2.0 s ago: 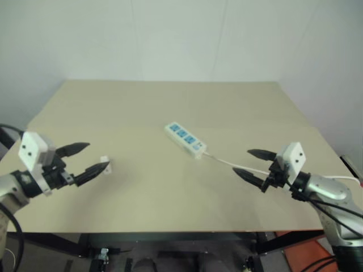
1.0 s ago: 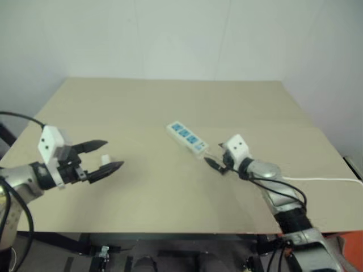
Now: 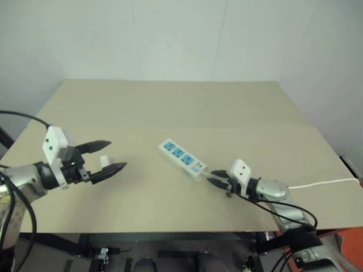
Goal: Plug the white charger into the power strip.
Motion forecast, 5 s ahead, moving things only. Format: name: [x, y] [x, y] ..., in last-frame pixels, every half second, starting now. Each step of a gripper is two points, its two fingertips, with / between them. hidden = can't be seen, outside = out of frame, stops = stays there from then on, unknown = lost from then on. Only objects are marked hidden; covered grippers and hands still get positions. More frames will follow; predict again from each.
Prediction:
white power strip with blue sockets: [183, 159] [181, 159] [179, 159] [176, 161] [170, 170] [166, 185] stops
left gripper: [112, 142]/[127, 163] [112, 141]/[127, 162] [113, 140]/[127, 161] [113, 138]/[126, 159] [111, 128]/[120, 152] [119, 124]/[116, 150] [118, 139]/[104, 160] [110, 147]/[87, 164] [109, 157]/[86, 167] [110, 161]/[89, 169] [109, 163]/[93, 170]
right gripper: [210, 172]/[206, 178] [203, 167]/[196, 175] [196, 162]/[185, 172] [191, 159]/[179, 172] [190, 164]/[181, 183] [184, 174]/[180, 196] stops

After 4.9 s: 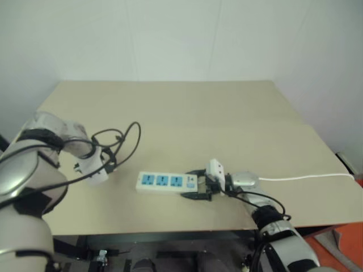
white charger: hidden hidden [137, 127] [148, 112] [158, 150] [166, 170] [171, 175] [172, 177] [173, 179] [174, 180] [174, 182]
left gripper: [110, 163]/[92, 170] [106, 164]/[96, 168] [136, 131]/[133, 140] [152, 102]/[156, 112] [162, 140]/[166, 150] [171, 161]/[174, 172] [176, 166]/[178, 177] [177, 168]/[179, 179] [178, 170]/[180, 181] [180, 173]/[181, 183] [179, 174]/[180, 185]

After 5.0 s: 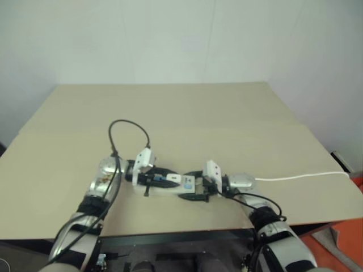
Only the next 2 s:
white power strip with blue sockets: [164, 184] [164, 184] [164, 184] [168, 184] [172, 184]
white charger: [174, 182] [174, 182] [174, 182] [178, 182] [181, 182]
left gripper: [179, 174]/[180, 185] [177, 172]/[176, 190] [162, 134]/[163, 158] [139, 145]/[140, 169] [119, 154]/[122, 178]
right gripper: [183, 174]/[178, 196] [183, 174]/[178, 196] [183, 174]/[178, 196] [209, 167]/[205, 190] [234, 162]/[231, 185]

